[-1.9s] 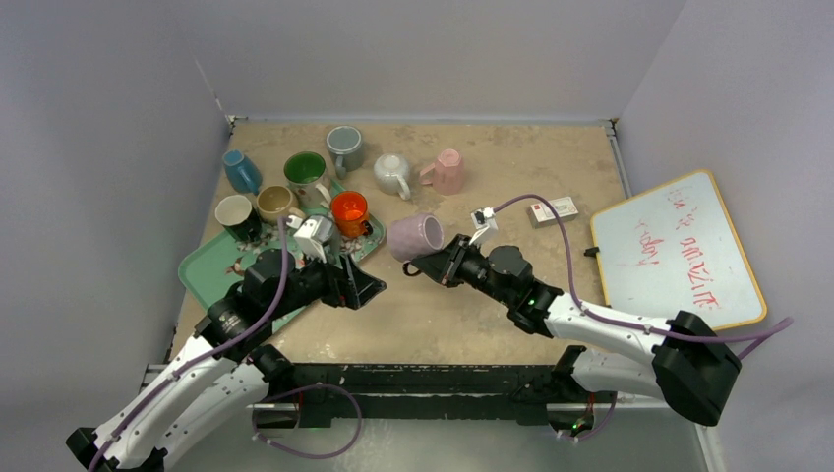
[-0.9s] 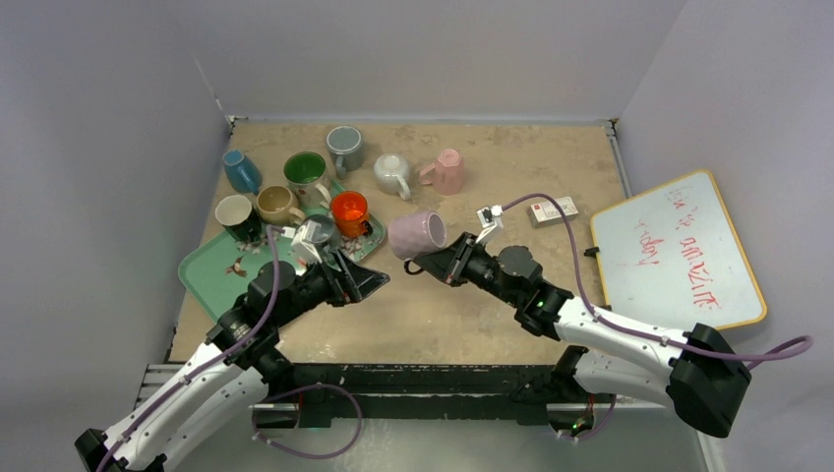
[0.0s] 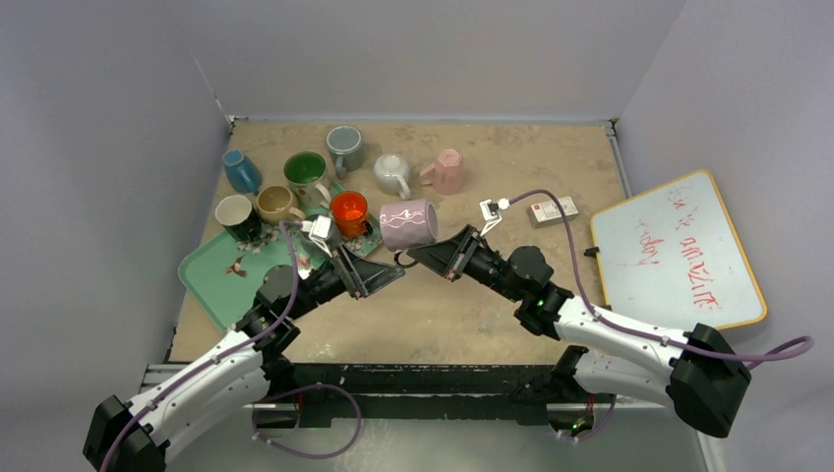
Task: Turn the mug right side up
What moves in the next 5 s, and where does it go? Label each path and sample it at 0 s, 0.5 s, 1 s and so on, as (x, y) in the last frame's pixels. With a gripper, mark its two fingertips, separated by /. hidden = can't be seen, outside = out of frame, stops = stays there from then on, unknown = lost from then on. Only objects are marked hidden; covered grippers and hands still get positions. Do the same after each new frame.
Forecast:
purple mug: (408, 226) (392, 229) (389, 229) (387, 233) (385, 244) (378, 253) (369, 255) (329, 235) (283, 242) (271, 258) (275, 266)
robot's left gripper: (397, 269)/(403, 269) (408, 269)/(409, 272) (405, 270)/(404, 272) (403, 270)/(403, 271) (397, 280)/(397, 280) (393, 283)/(394, 282) (385, 287)/(387, 287) (355, 273)/(358, 272) (304, 271)/(308, 269) (285, 286)/(289, 283) (282, 285)/(287, 282)
robot's right gripper: (409, 250)/(410, 250) (397, 257)/(397, 257) (394, 259)/(394, 258) (393, 261)/(393, 260) (395, 275)/(396, 274) (402, 278)/(410, 276) (419, 277)/(435, 273) (421, 278)/(439, 276) (428, 278)/(445, 276) (439, 280)/(455, 277) (448, 283)/(465, 280)

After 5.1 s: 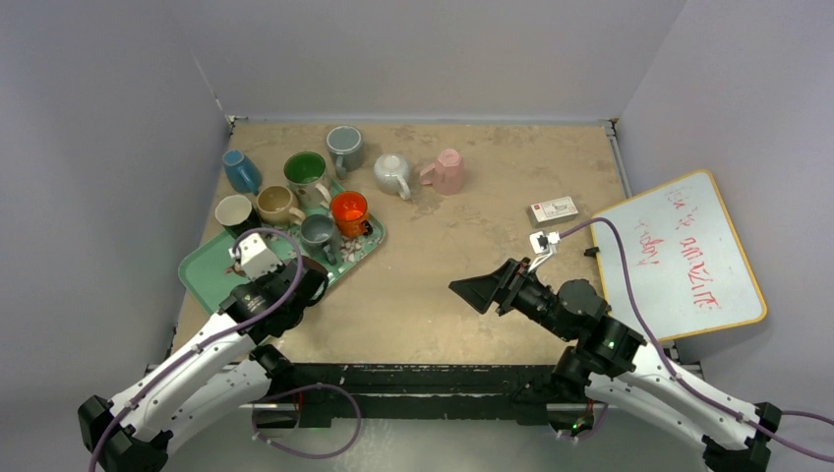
purple mug: (276, 267) (283, 268) (288, 268) (291, 266) (282, 254) stops
robot's left gripper: (283, 285)/(287, 282) (292, 289)/(295, 286) (297, 291)/(301, 288) (295, 286)/(299, 282) (297, 273)/(302, 269) (299, 269)/(304, 265) (297, 266)/(303, 262) (299, 261)/(307, 256) (305, 240)/(338, 228) (311, 243)/(345, 248) (293, 248)/(329, 256)
robot's right gripper: (450, 283)/(467, 280) (452, 284)/(470, 280) (451, 284)/(469, 281) (453, 283)/(472, 280) (458, 286)/(476, 282) (463, 288)/(482, 284) (464, 290)/(484, 287) (460, 291)/(482, 288) (437, 279)/(468, 279) (422, 218)/(448, 218) (391, 194)/(410, 189)

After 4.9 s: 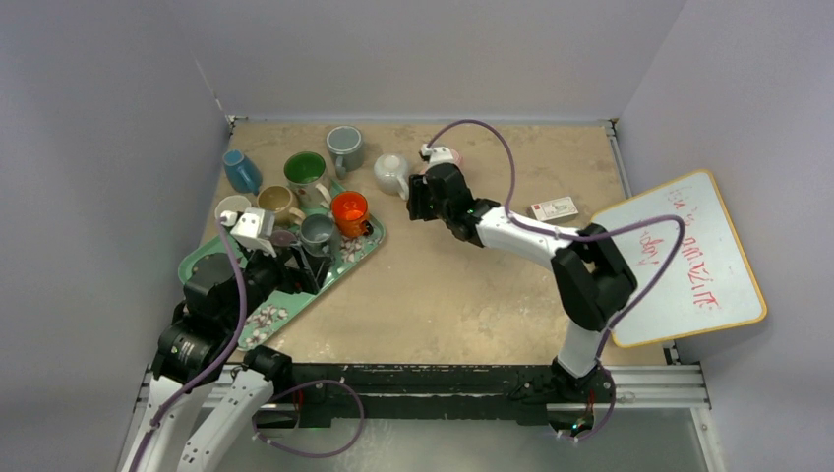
white round mug: (392, 173) (392, 173) (392, 172) (392, 171) (391, 170) (392, 168) (410, 191) (427, 214) (436, 228) (434, 227) (423, 218)
robot's left gripper: (298, 247)/(333, 255) (291, 250)/(327, 256) (287, 252)/(323, 257) (286, 253)/(323, 258) (286, 253)/(322, 258) (286, 253)/(322, 259) (283, 253)/(321, 258) (289, 253)/(327, 257) (293, 254)/(330, 258) (342, 273)/(367, 273) (362, 275)/(378, 272)
robot's right gripper: (408, 204)/(424, 201) (387, 191)/(404, 185) (391, 191)/(408, 183) (399, 173)/(414, 165) (398, 181)/(411, 174) (404, 178)/(405, 177) (408, 189)/(411, 188) (428, 209)/(431, 209) (445, 238)/(448, 238) (447, 241)/(450, 242) (437, 232)/(439, 233)

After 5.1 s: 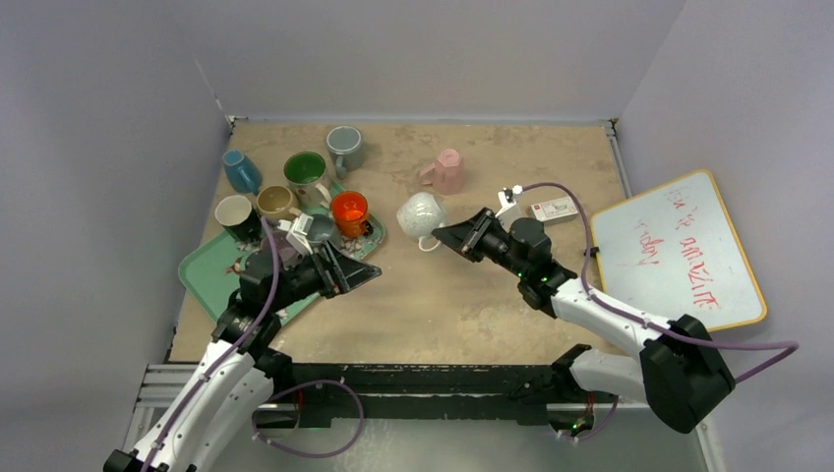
white round mug: (421, 216) (382, 219) (360, 220) (365, 219) (368, 217) (368, 226) (365, 241) (361, 253) (299, 226) (271, 229) (258, 232)
robot's left gripper: (365, 274)/(379, 269) (378, 258)/(383, 249) (379, 255)/(380, 251) (382, 253)/(383, 248) (385, 250)/(384, 246) (386, 250)/(385, 248) (384, 271)/(384, 270) (376, 282)/(377, 280) (330, 255)/(333, 253) (279, 255)/(283, 252) (260, 253)/(265, 250)
robot's right gripper: (435, 231)/(436, 232) (396, 244)/(397, 246) (376, 238)/(377, 239) (383, 243)/(383, 244) (381, 242)/(381, 243) (381, 243)/(381, 244) (386, 264)/(387, 266) (401, 265)/(408, 272) (416, 268)/(425, 272) (436, 280)/(442, 281) (439, 284)/(447, 283)

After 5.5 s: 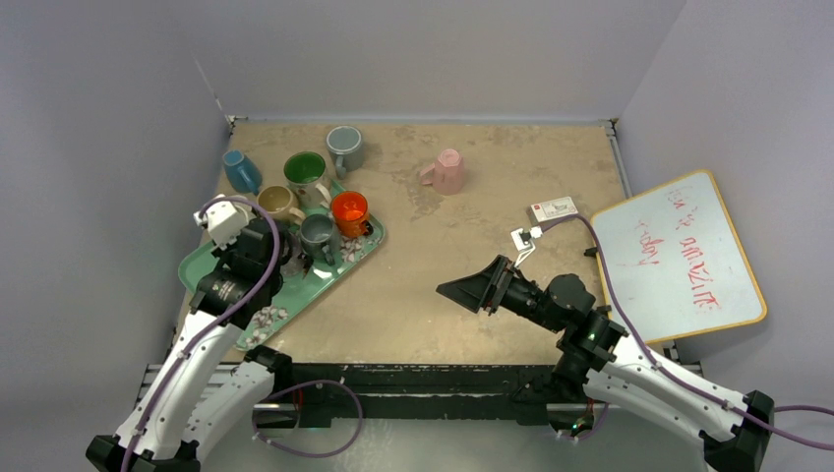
white round mug: (248, 235) (203, 232) (177, 246) (191, 255) (195, 256) (196, 256) (199, 256) hidden hidden hidden hidden
robot's left gripper: (245, 248)/(250, 245) (226, 244)/(230, 240) (196, 259)/(198, 254) (210, 269)/(213, 264) (211, 269)/(216, 261) (217, 259)/(222, 249) (217, 243)/(222, 232) (208, 230)/(223, 201) (208, 202)/(231, 176) (227, 181)/(246, 167) (240, 186)/(257, 174)
robot's right gripper: (438, 286)/(447, 285) (441, 290)/(451, 288) (445, 292)/(454, 290) (444, 294)/(455, 292) (450, 297)/(460, 293) (451, 298)/(461, 294) (453, 299)/(465, 295) (454, 294)/(469, 291) (442, 291)/(463, 290) (437, 284)/(459, 276) (430, 281)/(453, 272)

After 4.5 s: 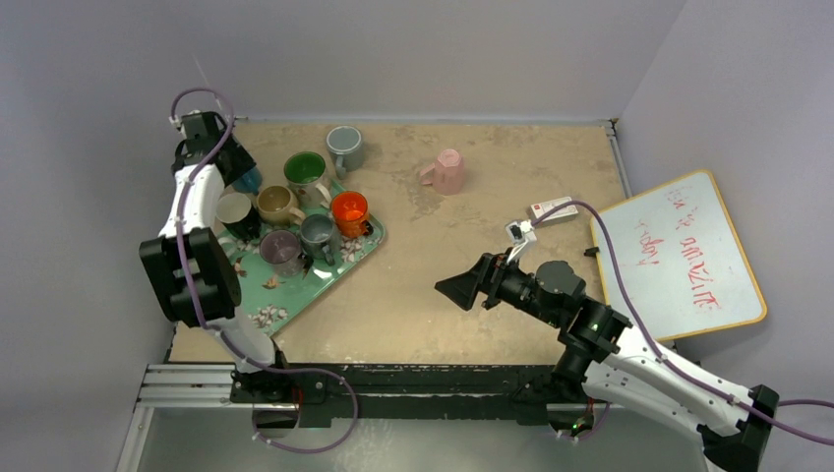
blue mug with red motif: (241, 171) (241, 171) (241, 171) hidden hidden hidden hidden (306, 164) (325, 175) (353, 187) (379, 193)
robot's left gripper: (229, 180)/(248, 166) (240, 186)/(257, 175) (245, 189)/(259, 180) (251, 188)/(256, 185) (257, 186)/(260, 184) (256, 167)/(260, 165) (258, 142)/(262, 140) (300, 170)/(304, 168) (337, 204)/(338, 201) (359, 206)/(359, 203) (394, 215)/(394, 213)
robot's right gripper: (437, 283)/(458, 276) (430, 281)/(453, 271) (430, 277)/(454, 266) (430, 276)/(455, 265) (430, 276)/(455, 264) (432, 275)/(457, 263) (439, 274)/(463, 265) (444, 276)/(466, 273) (435, 269)/(451, 268) (403, 247)/(407, 250) (386, 231)/(386, 235)

